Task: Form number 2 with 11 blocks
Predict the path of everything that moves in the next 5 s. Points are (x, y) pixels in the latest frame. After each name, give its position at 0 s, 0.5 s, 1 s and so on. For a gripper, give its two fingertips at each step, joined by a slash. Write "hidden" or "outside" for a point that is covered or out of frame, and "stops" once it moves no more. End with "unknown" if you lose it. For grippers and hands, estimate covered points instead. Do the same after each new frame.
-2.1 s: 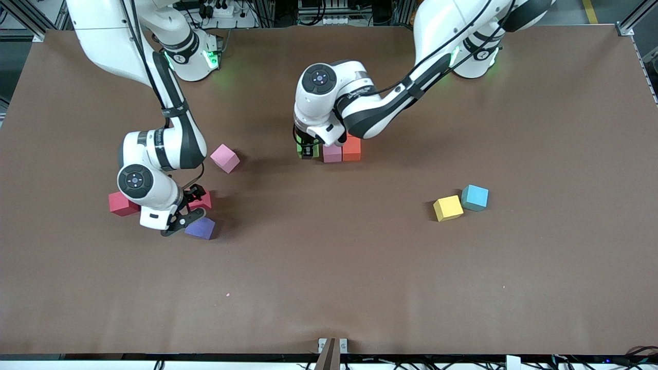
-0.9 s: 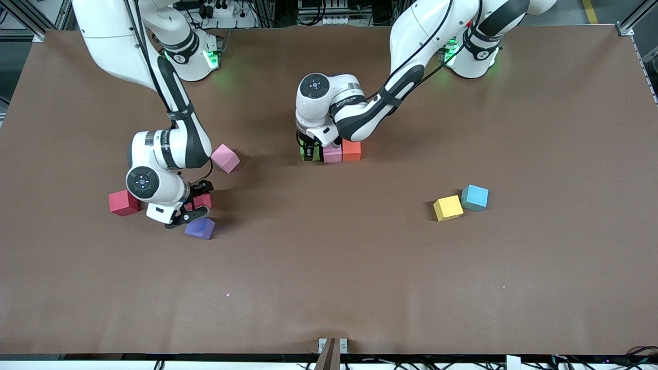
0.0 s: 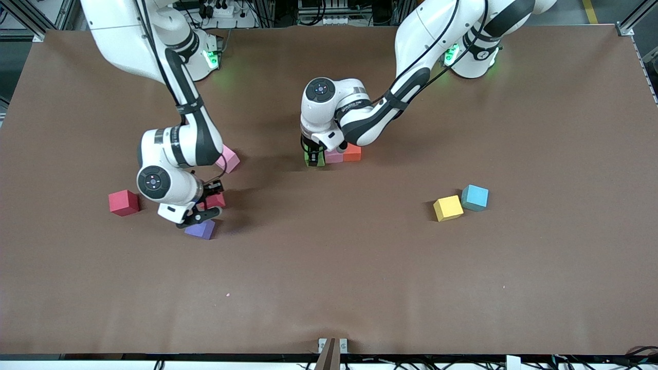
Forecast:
red block: (213, 199) (222, 200) (248, 199) (275, 197) (297, 189) (311, 179) (314, 174) stops
yellow block: (448, 209) (448, 209) (448, 209) (448, 209) (448, 209) (448, 209) (448, 209) (448, 209) (447, 209) (445, 209) (435, 211)
robot's left gripper: (311, 163)/(311, 148) (311, 165)/(310, 143) (314, 160)/(314, 136) (344, 172)/(346, 146) (396, 209)/(405, 182) (427, 220)/(447, 199) (441, 220)/(468, 210) (438, 218)/(465, 211) (437, 216)/(464, 210) (436, 214)/(458, 209) (432, 215)/(450, 211)
robot's right gripper: (201, 198)/(216, 192) (209, 197)/(225, 192) (230, 195)/(245, 191) (264, 192)/(279, 190) (295, 184)/(310, 182) (304, 177)/(318, 174) (307, 170)/(322, 168) (308, 169)/(322, 167) (309, 168)/(323, 166) (302, 169)/(326, 165) (292, 176)/(319, 173)

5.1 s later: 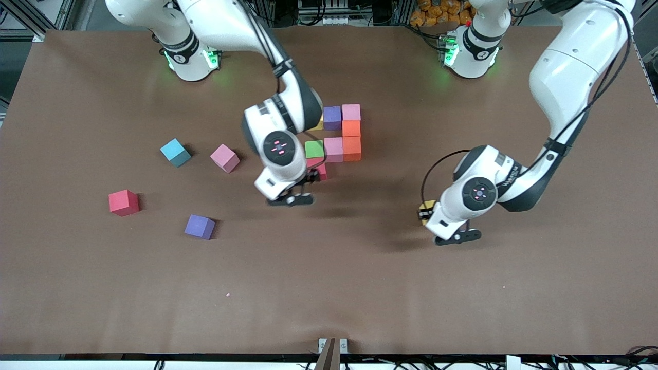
yellow block: (432, 212) (386, 211) hidden hidden hidden (318, 192) stops
purple block: (199, 227) (199, 227) (199, 227) (199, 227) (199, 227) (201, 228) (205, 226) (210, 223) (230, 215) (251, 208) (276, 201)
robot's left gripper: (425, 217)/(442, 214) (378, 218)/(396, 215) (339, 215)/(357, 213) (321, 207)/(339, 206) (312, 199)/(329, 199) (308, 194)/(325, 194) (308, 193)/(325, 193) (303, 189)/(325, 189) (303, 188)/(330, 187) (343, 193)/(373, 186) (409, 204)/(439, 194)
robot's right gripper: (282, 182)/(310, 181) (217, 214)/(245, 219) (177, 230)/(205, 234) (180, 234)/(207, 236) (186, 229)/(212, 229) (195, 229)/(211, 230) (198, 230)/(213, 231) (205, 224)/(220, 224) (224, 215)/(239, 215) (235, 212)/(251, 214) (273, 196)/(287, 202)

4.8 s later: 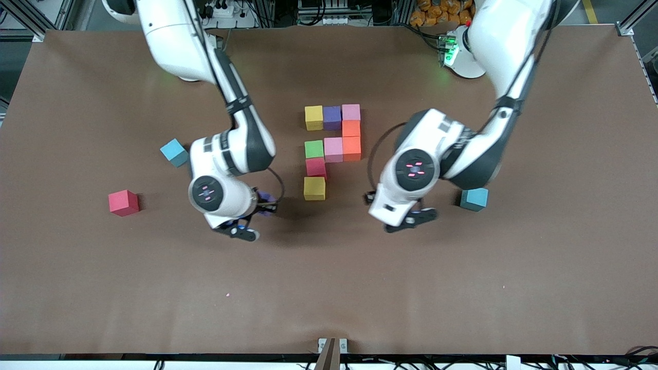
purple block: (262, 205) (290, 197) (319, 189) (332, 186) stops
light blue block: (474, 197) (474, 197) (474, 197) (474, 197) (474, 197) (474, 197) (475, 199) (470, 202) (454, 202) (433, 198) (405, 191)
robot's left gripper: (375, 200)/(405, 190) (438, 203)/(467, 194) (463, 204)/(492, 200) (466, 198)/(495, 200) (465, 195)/(493, 200) (468, 193)/(495, 199) (465, 195)/(490, 201) (466, 203)/(483, 204) (449, 207)/(466, 201) (430, 207)/(443, 197) (400, 199)/(409, 185)
robot's right gripper: (254, 203)/(269, 207) (288, 190)/(301, 198) (319, 180)/(329, 191) (335, 179)/(341, 193) (336, 181)/(340, 195) (335, 181)/(338, 196) (334, 183)/(337, 197) (333, 185)/(336, 199) (332, 182)/(336, 201) (333, 177)/(339, 202) (330, 176)/(335, 202)

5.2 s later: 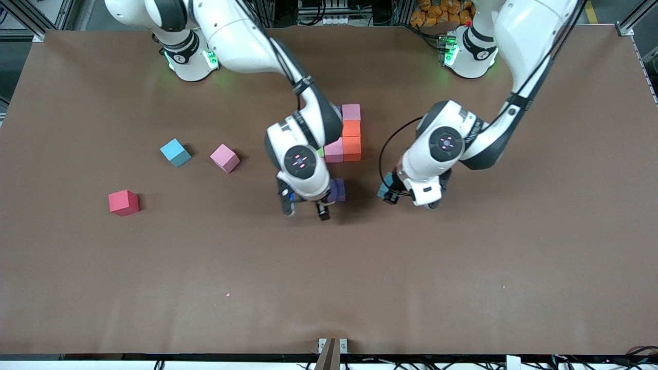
light blue block: (391, 187) (380, 189) (370, 191) (360, 192) (356, 191) stops
robot's left gripper: (385, 197)/(392, 181) (366, 195)/(370, 179) (361, 197)/(364, 181) (359, 201)/(361, 185) (355, 199)/(357, 183) (354, 200)/(355, 184) (352, 202)/(353, 186) (352, 205)/(353, 186) (355, 211)/(356, 184) (368, 206)/(376, 179) (396, 202)/(414, 177)
robot's right gripper: (318, 186)/(325, 213) (260, 221)/(270, 248) (188, 232)/(205, 257) (158, 221)/(187, 233) (117, 200)/(146, 201) (121, 181)/(151, 175) (97, 162)/(132, 157) (65, 145)/(106, 140) (52, 139)/(94, 132) (44, 140)/(87, 135) (35, 139)/(78, 135)

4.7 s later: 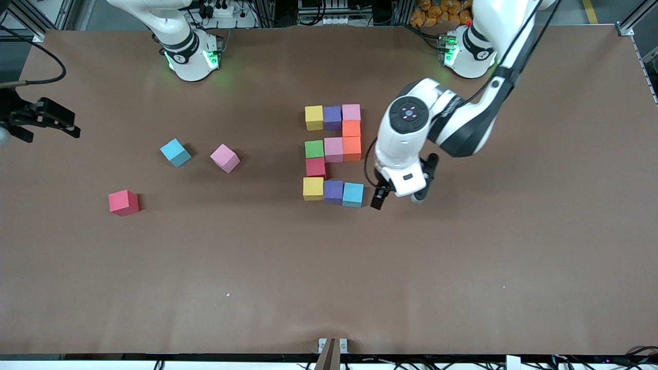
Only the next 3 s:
robot's left gripper: (378, 204)/(389, 177) (404, 202)/(425, 179) (442, 204)/(470, 185) (481, 184)/(518, 173) (504, 174)/(545, 167) (557, 154)/(602, 151) (567, 153)/(612, 149)

